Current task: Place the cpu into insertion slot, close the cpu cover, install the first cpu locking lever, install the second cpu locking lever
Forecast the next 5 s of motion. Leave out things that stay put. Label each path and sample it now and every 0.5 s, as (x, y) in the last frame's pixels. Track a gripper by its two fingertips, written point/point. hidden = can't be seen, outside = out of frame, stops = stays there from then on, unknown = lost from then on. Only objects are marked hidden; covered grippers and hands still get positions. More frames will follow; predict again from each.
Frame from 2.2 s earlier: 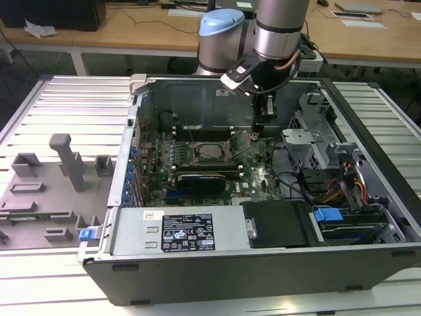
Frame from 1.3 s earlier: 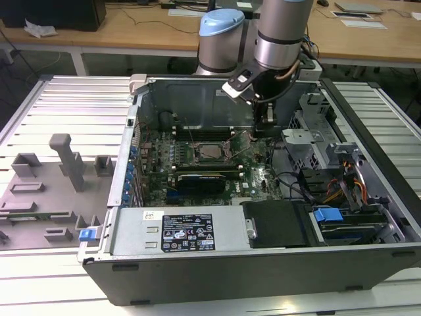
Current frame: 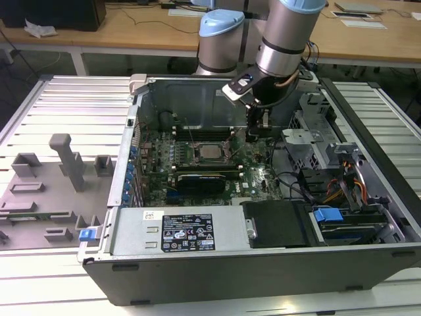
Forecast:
metal cpu cover: (235, 142) (230, 141) (225, 142) (218, 147) (212, 151) stops
gripper: (248, 141)/(248, 140) (245, 140)/(245, 140) (238, 140)/(238, 140) (230, 140)/(230, 139) (229, 140)/(229, 140) (224, 140)/(224, 140) (217, 142)/(217, 142) (213, 145)/(213, 145) stops

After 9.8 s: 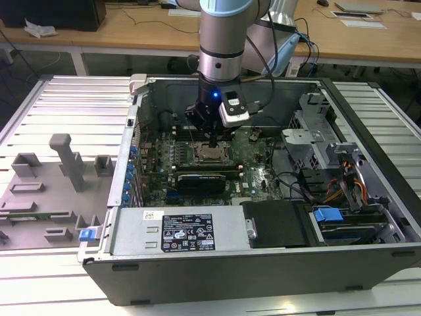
gripper: (213, 145)/(213, 145) (213, 145)/(213, 145) (213, 145)/(213, 145) (213, 145)/(213, 145) (214, 142)/(213, 142) (214, 138)/(214, 138) (215, 133)/(214, 133) stops

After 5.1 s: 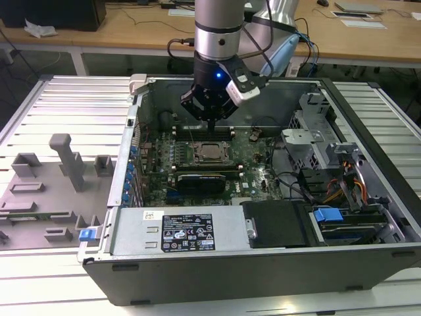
metal cpu locking lever: (190, 132) (190, 132) (190, 132) (190, 132) (190, 132) (190, 132) (190, 132) (192, 132) (197, 133) (201, 134) (206, 135)
gripper: (213, 133)/(213, 133) (201, 133)/(200, 133) (193, 133)/(192, 133) (186, 132)/(186, 132) (183, 129)/(182, 129) (181, 122)/(180, 122) (181, 121)/(181, 121) (184, 122)/(184, 122) (192, 123)/(192, 123) (199, 123)/(198, 123) (204, 123)/(203, 123)

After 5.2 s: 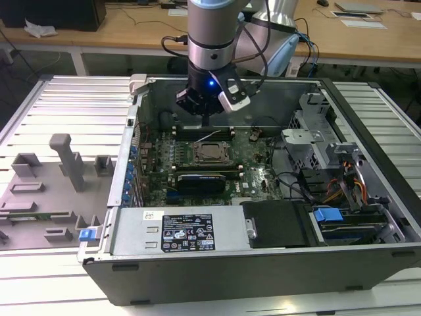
gripper: (205, 123)/(205, 123) (205, 124)/(205, 124) (206, 125)/(206, 125) (209, 126)/(208, 126) (211, 127)/(211, 127) (214, 128)/(213, 128) (214, 130)/(214, 130) (215, 130)/(214, 130) (215, 131)/(215, 131) (215, 133)/(215, 133) (215, 134)/(215, 134)

